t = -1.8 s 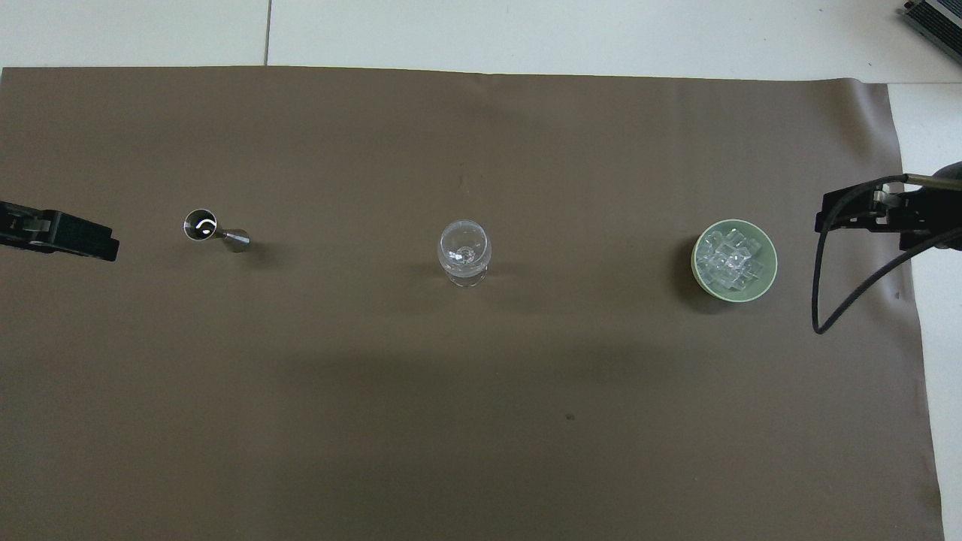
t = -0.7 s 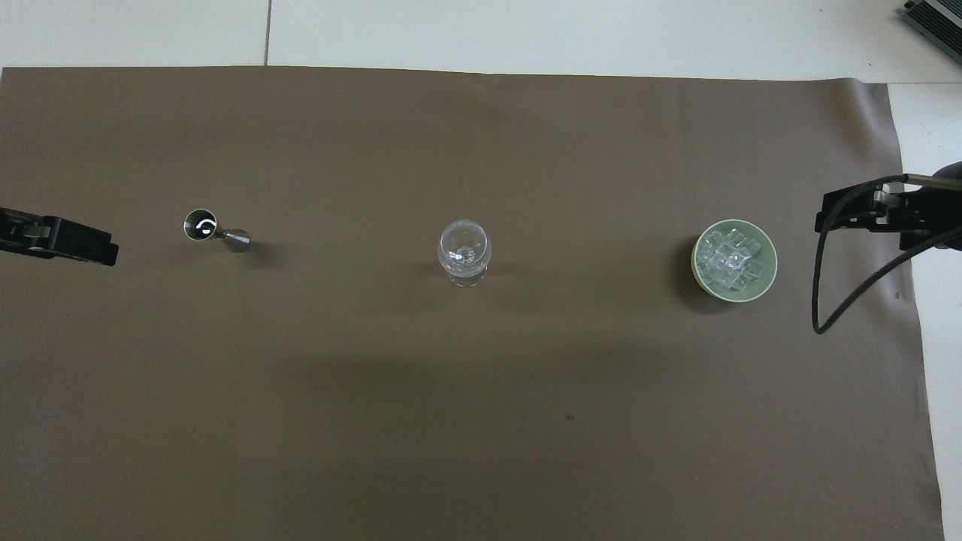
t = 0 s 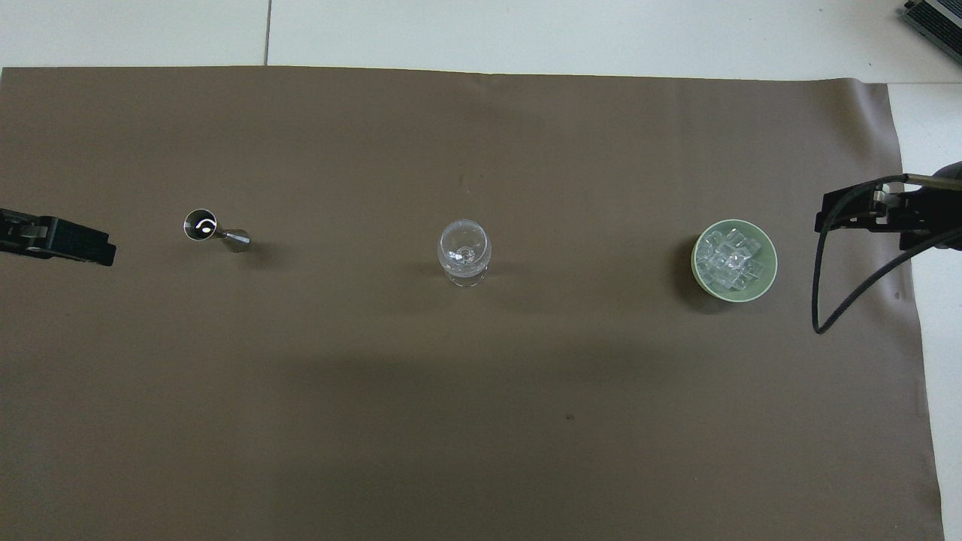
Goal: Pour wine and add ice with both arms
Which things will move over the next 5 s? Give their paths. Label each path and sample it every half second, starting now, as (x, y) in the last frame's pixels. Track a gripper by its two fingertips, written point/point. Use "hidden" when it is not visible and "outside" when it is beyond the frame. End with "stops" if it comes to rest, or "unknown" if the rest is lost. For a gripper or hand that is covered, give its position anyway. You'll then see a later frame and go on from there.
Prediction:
robot's left gripper: (105, 254)/(20, 245) (108, 255)/(24, 245) (106, 246)/(21, 236) (108, 243)/(24, 233) (106, 243)/(22, 234) (96, 238)/(11, 230) (74, 201)/outside (98, 164)/(22, 169) (120, 149)/(59, 181) (122, 120)/(82, 174) (120, 119)/(90, 178)

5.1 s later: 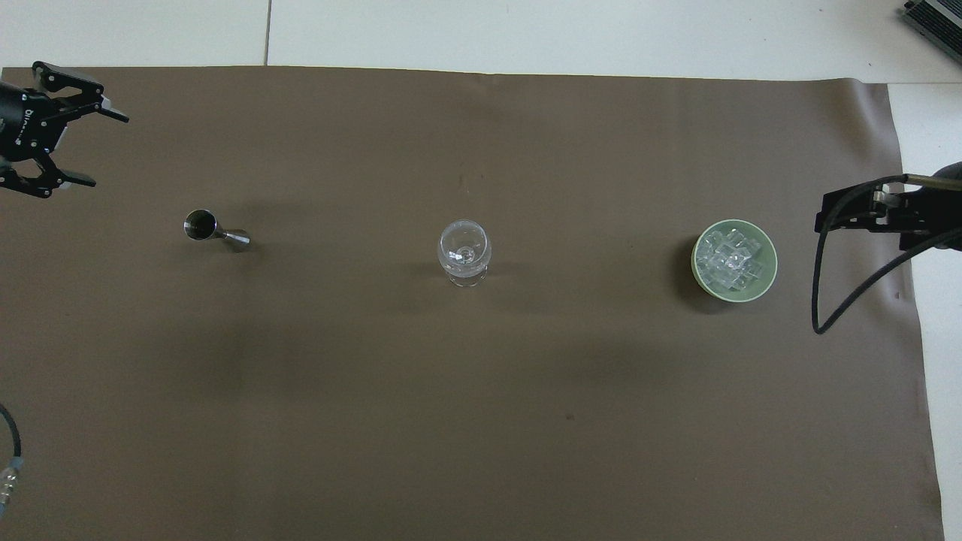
robot's left gripper: (116, 118)/(87, 178) (112, 111)/(100, 179) (102, 123)/(103, 189) (103, 128)/(112, 190) (118, 141)/(130, 199) (131, 163)/(143, 215) (155, 177)/(162, 229) (163, 196)/(170, 248) (181, 214)/(190, 265) (194, 221)/(205, 271) (212, 211)/(225, 262)

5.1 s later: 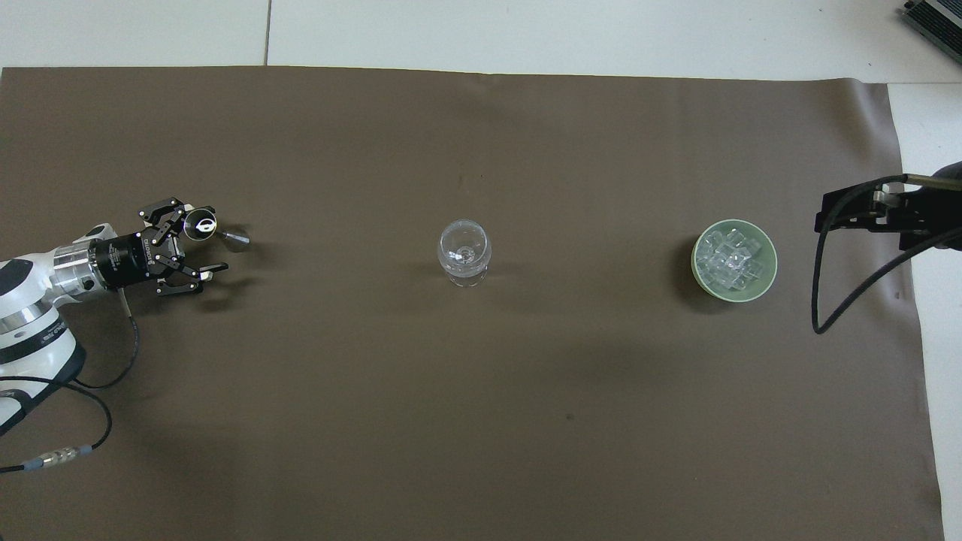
steel jigger: (215, 231) (215, 231) (213, 234) (212, 233) (191, 212) (195, 201) (215, 198) (246, 196) (282, 195) (338, 189) (364, 182)
robot's left gripper: (213, 210)/(225, 261) (216, 212)/(227, 257) (224, 226)/(227, 239) (216, 223)/(220, 235) (202, 206)/(206, 219) (210, 194)/(213, 209) (235, 191)/(238, 206) (254, 192)/(257, 207) (287, 189)/(290, 204) (342, 183)/(346, 198) (379, 177)/(384, 193)

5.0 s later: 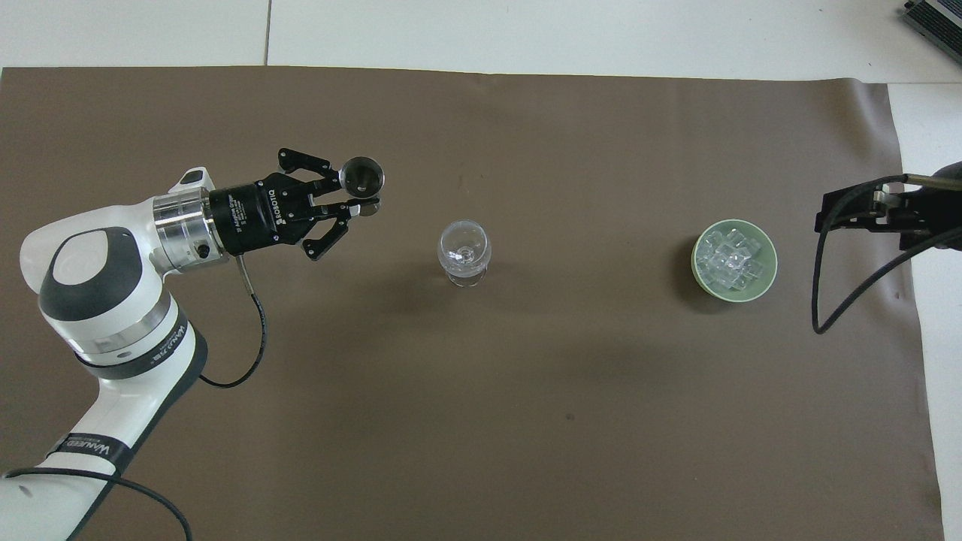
steel jigger: (362, 182) (403, 188) (418, 198) (418, 207) (423, 210) (428, 214) stops
robot's left gripper: (378, 177)/(382, 193) (401, 181)/(406, 197) (420, 194)/(425, 210) (410, 194)/(414, 210) (416, 195)/(420, 210) (417, 195)/(419, 209) (427, 199)/(428, 213) (422, 192)/(423, 206) (425, 195)/(425, 208) stops

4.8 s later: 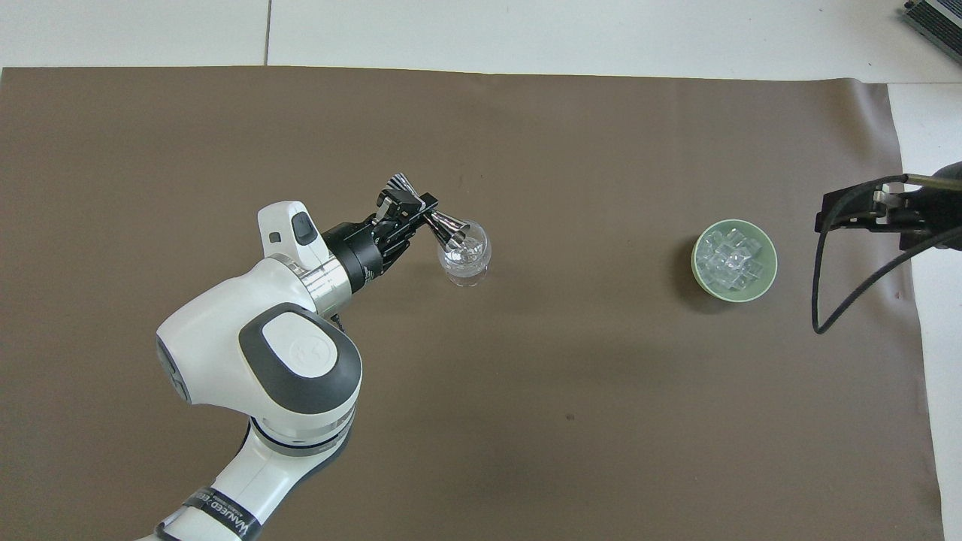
steel jigger: (431, 213) (433, 215) (433, 214) (433, 212) (433, 212) (432, 209) (429, 200) (403, 186) (350, 174) (275, 176) (220, 180)
robot's left gripper: (430, 196)/(427, 207) (436, 200)/(432, 210) (437, 200)/(432, 209) (436, 195)/(430, 204) (438, 197)/(431, 205) (439, 191)/(432, 199) (430, 180)/(425, 191) (390, 157)/(391, 171) (329, 148)/(334, 164) (261, 165)/(266, 181) (228, 172)/(233, 186)

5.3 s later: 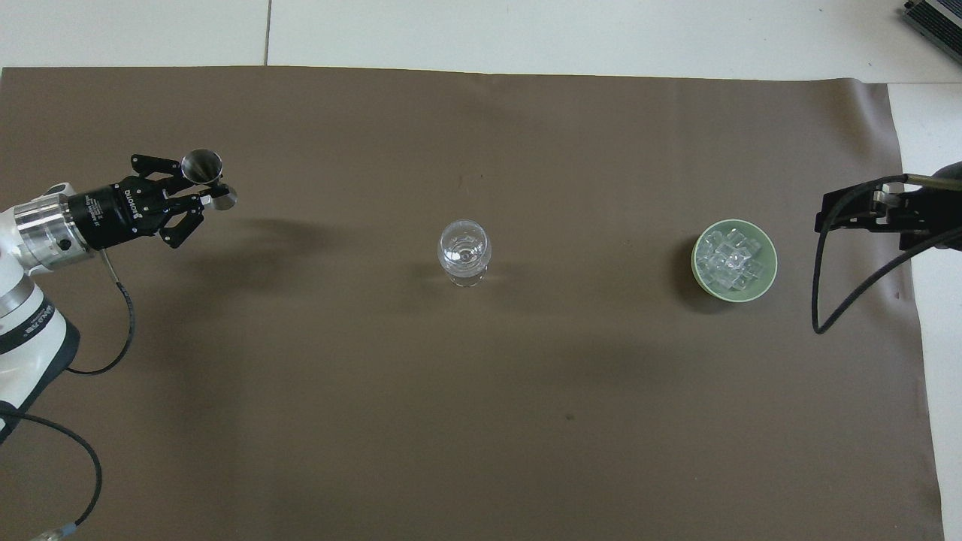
steel jigger: (207, 177) (196, 193) (197, 201) (200, 208) (201, 209) (201, 211) (201, 215) (199, 218) stops
robot's left gripper: (219, 172)/(225, 185) (203, 187)/(208, 197) (204, 197)/(208, 208) (212, 202)/(217, 213) (213, 203)/(218, 214) (214, 206)/(219, 217) (212, 210)/(217, 221) (208, 212)/(213, 223) (203, 212)/(208, 223) (193, 207)/(204, 231) (173, 200)/(194, 245)

